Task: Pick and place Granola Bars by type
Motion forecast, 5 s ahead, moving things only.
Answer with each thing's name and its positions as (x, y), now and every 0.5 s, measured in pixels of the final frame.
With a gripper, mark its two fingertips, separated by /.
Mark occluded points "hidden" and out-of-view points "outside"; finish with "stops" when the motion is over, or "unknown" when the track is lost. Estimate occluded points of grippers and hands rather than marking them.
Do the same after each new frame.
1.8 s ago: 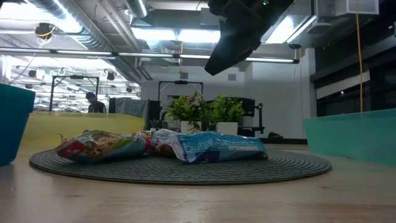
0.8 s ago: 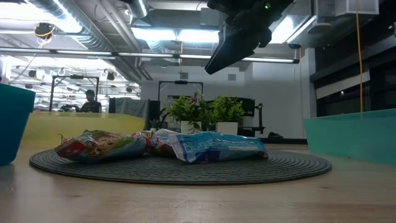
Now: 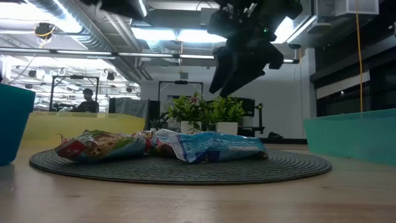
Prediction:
small blue and white granola bar: hidden hidden hidden hidden hidden hidden hidden hidden hidden (189, 108) (184, 96)
robot's left gripper: (141, 20)/(140, 21) (141, 40)/(142, 42) (141, 43)/(142, 45) (140, 45)/(141, 46) (140, 45)/(141, 46) (140, 45)/(141, 46) (141, 45)/(141, 46) (141, 45)/(141, 46) (141, 45)/(141, 46) (141, 45)/(141, 46) (144, 47)/(143, 48)
robot's right gripper: (221, 97)/(211, 93) (238, 121)/(214, 110) (233, 140)/(208, 126) (221, 137)/(197, 122) (217, 137)/(198, 125) (218, 152)/(200, 142) (214, 150)/(203, 144) (211, 147)/(204, 142) (200, 130)/(196, 127) (183, 108)/(181, 105) (180, 101)/(180, 100)

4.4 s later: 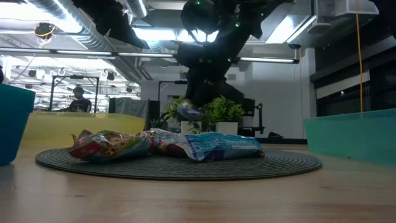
small blue and white granola bar: (190, 111) (185, 98) (180, 86) (175, 75) (174, 70) (173, 65) (171, 60) (171, 59) (171, 58) (164, 59) (146, 63)
robot's left gripper: (141, 45)/(141, 46) (142, 45)/(142, 47) (153, 62)/(150, 64) (170, 60)/(163, 65) (174, 52)/(166, 57) (177, 47)/(172, 50) (176, 47)/(173, 49) (175, 48)/(174, 49) (175, 49)/(174, 49) (170, 54)/(170, 54) (153, 53)/(153, 54)
robot's right gripper: (186, 113)/(184, 110) (181, 101)/(181, 100) (180, 96)/(179, 96) (178, 92)/(177, 92) (172, 83)/(171, 84) (167, 77)/(167, 78) (168, 77)/(167, 78) (168, 77)/(167, 78) (169, 80)/(168, 80) (187, 69)/(186, 67) (210, 68)/(210, 68)

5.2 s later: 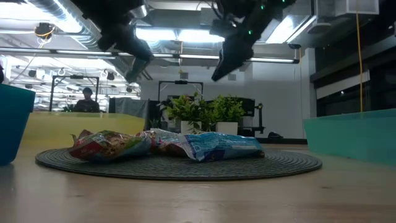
robot's left gripper: (146, 57)/(146, 58) (131, 76)/(131, 77) (119, 102)/(119, 103) (114, 113)/(115, 114) (116, 107)/(117, 110) (117, 101)/(121, 107) (119, 92)/(123, 99) (122, 79)/(126, 86) (124, 76)/(128, 82) stops
robot's right gripper: (214, 82)/(213, 81) (205, 87)/(203, 83) (195, 76)/(194, 73) (188, 67)/(189, 64) (188, 67)/(188, 64) (189, 67)/(189, 64) (199, 88)/(192, 82) (196, 102)/(190, 96) (189, 104)/(184, 98) (183, 123)/(178, 115) (183, 138)/(178, 130)

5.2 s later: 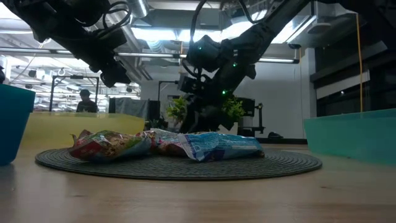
green and orange granola bar: (173, 138) (170, 124) (167, 110) (168, 94) (184, 73) (193, 25) (196, 15) (181, 31) (176, 32) (175, 27) (175, 25)
robot's left gripper: (124, 75)/(129, 81) (124, 75)/(129, 81) (124, 76)/(129, 81) (124, 76)/(129, 81) (130, 63)/(133, 67) (136, 45)/(132, 45) (135, 26)/(130, 24) (134, 24)/(128, 22) (133, 28)/(126, 27) (142, 32)/(136, 34) (153, 14)/(147, 17)
robot's right gripper: (184, 144)/(179, 136) (183, 143)/(180, 139) (183, 139)/(183, 137) (182, 93)/(182, 93) (203, 85)/(202, 85) (205, 40)/(205, 40) (203, 29)/(202, 29) (197, 52)/(197, 52) (191, 52)/(190, 52) (189, 47)/(188, 48) (188, 46)/(188, 46)

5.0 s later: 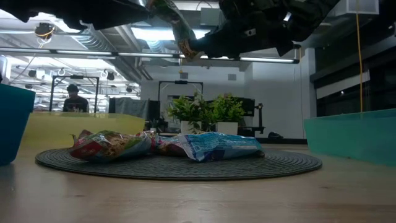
green and orange granola bar: (175, 25) (176, 24) (176, 23) (176, 23) (177, 24) (172, 35) hidden hidden hidden hidden hidden
robot's left gripper: (153, 14)/(147, 17) outside/(153, 0) outside outside (161, 0)/outside (162, 18)/(162, 18) (135, 1)/(134, 0) outside outside outside outside
robot's right gripper: (188, 46)/(188, 46) (188, 45)/(188, 46) (187, 42)/(187, 42) (187, 42)/(187, 42) (187, 40)/(186, 41) (188, 47)/(182, 50) (187, 53)/(183, 54) stops

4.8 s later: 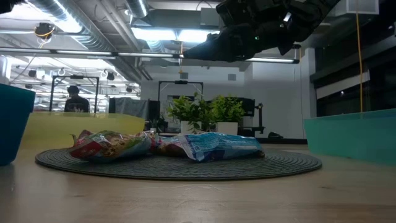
dark blue plastic bin: (9, 124) (9, 124) (9, 124) (9, 124) (17, 124) (26, 124) (31, 124) stops
robot's left gripper: outside outside outside outside (38, 91)/(17, 84) (74, 86)/(64, 86) (91, 85)/(88, 88) (102, 75)/(102, 79) (106, 69)/(109, 72) stops
robot's right gripper: (188, 55)/(183, 56) (188, 56)/(183, 56) (188, 56)/(183, 56) (189, 57)/(184, 58) (195, 71)/(187, 68) (195, 73)/(187, 70) (204, 78)/(192, 76) (203, 85)/(190, 80) (171, 107)/(154, 98) (141, 114)/(127, 106) (141, 142)/(127, 133)

